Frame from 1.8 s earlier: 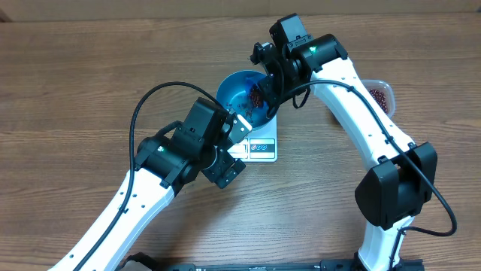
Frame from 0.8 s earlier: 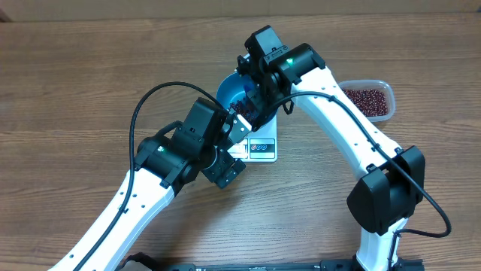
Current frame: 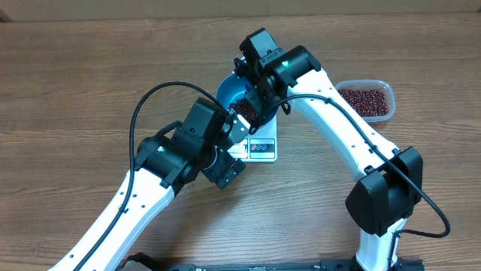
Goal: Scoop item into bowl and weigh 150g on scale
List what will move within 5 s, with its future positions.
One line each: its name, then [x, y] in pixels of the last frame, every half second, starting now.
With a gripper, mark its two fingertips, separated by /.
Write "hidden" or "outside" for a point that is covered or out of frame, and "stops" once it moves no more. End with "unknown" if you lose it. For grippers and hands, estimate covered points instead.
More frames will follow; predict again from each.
blue measuring scoop: [250, 86] [249, 85] [249, 86] [244, 87] [246, 86] [255, 80] [285, 52] hidden hidden hidden [365, 107]
robot's right gripper: [266, 101]/[266, 101] [264, 97]/[264, 97] [265, 96]/[265, 96] [263, 96]/[263, 96] [260, 97]/[260, 97] [266, 91]/[266, 91] [288, 67]/[288, 67] [359, 58]/[359, 58] [373, 85]/[373, 85] [371, 99]/[371, 99] [369, 106]/[369, 106]

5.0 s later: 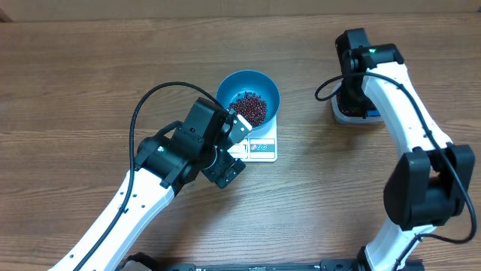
blue measuring scoop: [365, 107] [363, 106] [358, 106] [353, 107] [354, 107] [356, 107] [356, 106] [357, 105] [357, 104] stops
robot's right gripper: [369, 106]/[369, 106] [371, 108]/[371, 108] [350, 109]/[350, 109] [348, 110]/[348, 110] [347, 113]/[347, 113] [341, 113]/[341, 113] [343, 112]/[343, 112] [350, 107]/[350, 107] [350, 106]/[350, 106] [356, 103]/[356, 103] [357, 102]/[357, 102]

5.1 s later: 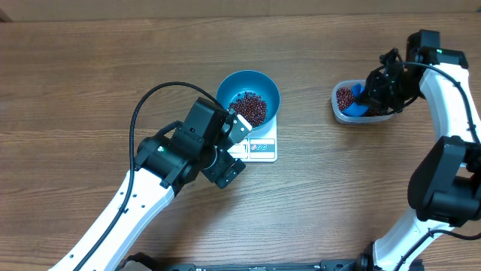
blue measuring scoop: [358, 101] [360, 100] [365, 99] [363, 98] [363, 96] [361, 90] [337, 80] [308, 69] [281, 68] [268, 83] [259, 93]
robot's right gripper: [358, 102]/[358, 102] [363, 100]/[363, 100] [372, 101]/[372, 101] [368, 98]/[368, 98] [376, 97]/[376, 97] [373, 95]/[373, 95] [362, 79]/[362, 79] [328, 63]/[328, 63] [294, 73]/[294, 73] [281, 86]/[281, 86] [270, 96]/[270, 96]

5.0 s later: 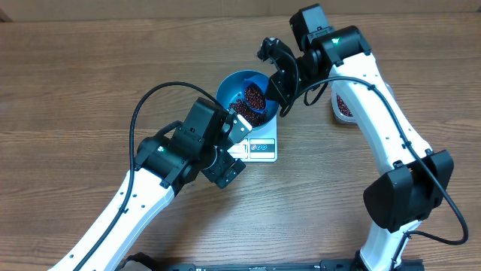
blue measuring scoop: [259, 93] [260, 90] [259, 87] [256, 84] [253, 84] [250, 84] [248, 84] [253, 82] [292, 44] hidden hidden
robot's right gripper: [270, 96]/[270, 96] [269, 96]/[269, 96] [271, 92]/[271, 92] [265, 93]/[265, 93] [265, 93]/[265, 93] [263, 94]/[263, 94] [263, 92]/[263, 92] [263, 91]/[263, 91] [304, 56]/[304, 56] [357, 61]/[357, 61] [365, 85]/[365, 85]

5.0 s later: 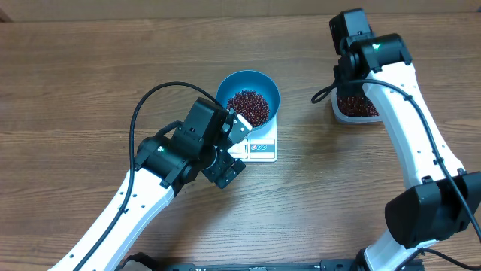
robot's right gripper: [365, 85]/[365, 85] [370, 99]/[370, 99] [368, 104]/[368, 104] [368, 107]/[368, 107] [362, 111]/[362, 111] [351, 116]/[351, 116] [346, 113]/[346, 113] [350, 110]/[350, 110] [351, 109]/[351, 109] [350, 108]/[350, 108] [360, 104]/[360, 104]

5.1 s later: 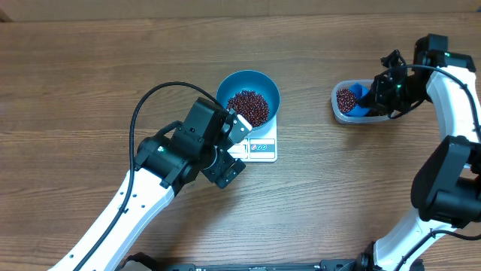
blue measuring scoop: [360, 101] [367, 101] [365, 99] [366, 92] [366, 85] [361, 79] [331, 75] [292, 78] [272, 84] [264, 91] [259, 91]
robot's right gripper: [362, 104]/[362, 104] [374, 105]/[374, 105] [374, 103]/[374, 103] [371, 105]/[371, 105] [371, 101]/[371, 101] [376, 86]/[376, 86] [341, 84]/[341, 84] [305, 80]/[305, 80] [281, 90]/[281, 90] [273, 96]/[273, 96] [264, 98]/[264, 98]

